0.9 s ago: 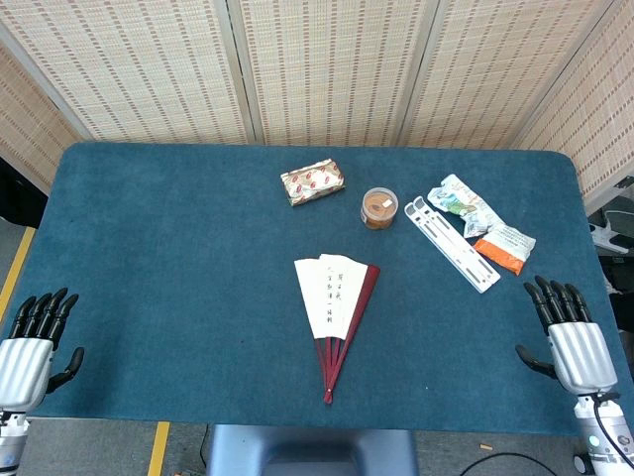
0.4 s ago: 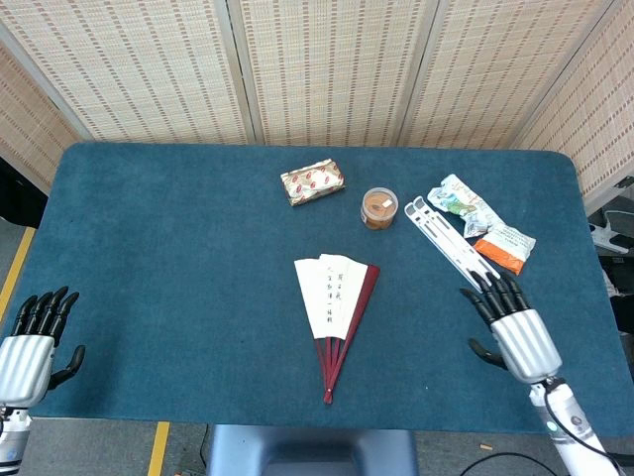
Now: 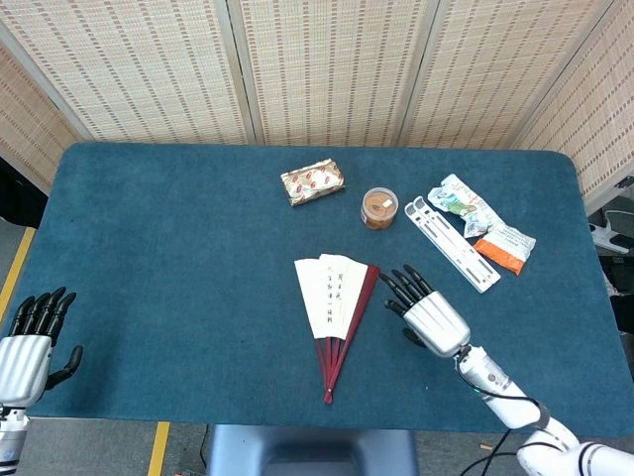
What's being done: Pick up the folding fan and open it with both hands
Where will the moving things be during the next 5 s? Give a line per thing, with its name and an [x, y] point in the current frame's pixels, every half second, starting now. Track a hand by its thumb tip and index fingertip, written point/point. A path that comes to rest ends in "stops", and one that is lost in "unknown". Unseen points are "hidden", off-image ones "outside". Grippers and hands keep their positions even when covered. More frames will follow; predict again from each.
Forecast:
white folding fan with red ribs: [336, 305] [336, 305] [336, 305] [332, 302] [328, 293] [317, 270] [267, 262] [242, 250] [225, 253] [214, 253] [206, 254]
left robot hand: [79, 348]/[74, 295] [75, 345]/[70, 293] [72, 344]/[68, 292] [71, 344]/[67, 291] [85, 343]/[79, 289] [122, 337]/[122, 284] [167, 302]/[170, 267] [183, 291]/[184, 259] [185, 281]/[186, 252] [186, 275]/[187, 249] [177, 269]/[176, 249]
right robot hand: [404, 331]/[386, 303] [369, 334]/[352, 313] [357, 331]/[342, 312] [349, 327]/[335, 307] [341, 312]/[327, 292] [325, 273]/[315, 252] [272, 260]/[266, 239] [246, 247]/[241, 227] [230, 251]/[226, 230] [219, 251]/[215, 229] [215, 251]/[211, 229]

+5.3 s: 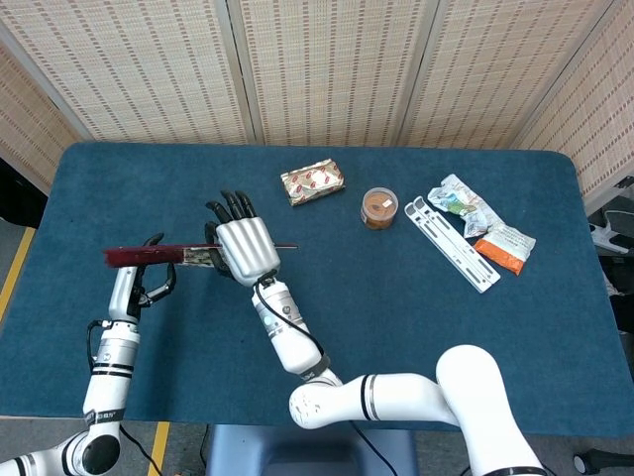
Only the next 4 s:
white folding fan with red ribs: [201, 255] [211, 256] [214, 256] [209, 241] [221, 253] [238, 276] [258, 290] [272, 297] [272, 297]
left robot hand: [171, 265]/[169, 249] [157, 263]/[147, 245] [138, 249]/[134, 232] [129, 244]/[132, 231] [127, 260]/[131, 238] [128, 285]/[129, 248] [138, 317]/[136, 260] [143, 334]/[145, 280] [120, 323]/[117, 266]
right robot hand: [212, 251]/[209, 229] [231, 233]/[229, 212] [255, 225]/[252, 204] [262, 232]/[258, 213] [285, 269]/[277, 250] [314, 314]/[296, 289] [336, 328]/[303, 285] [373, 329]/[350, 290] [433, 330]/[401, 266]

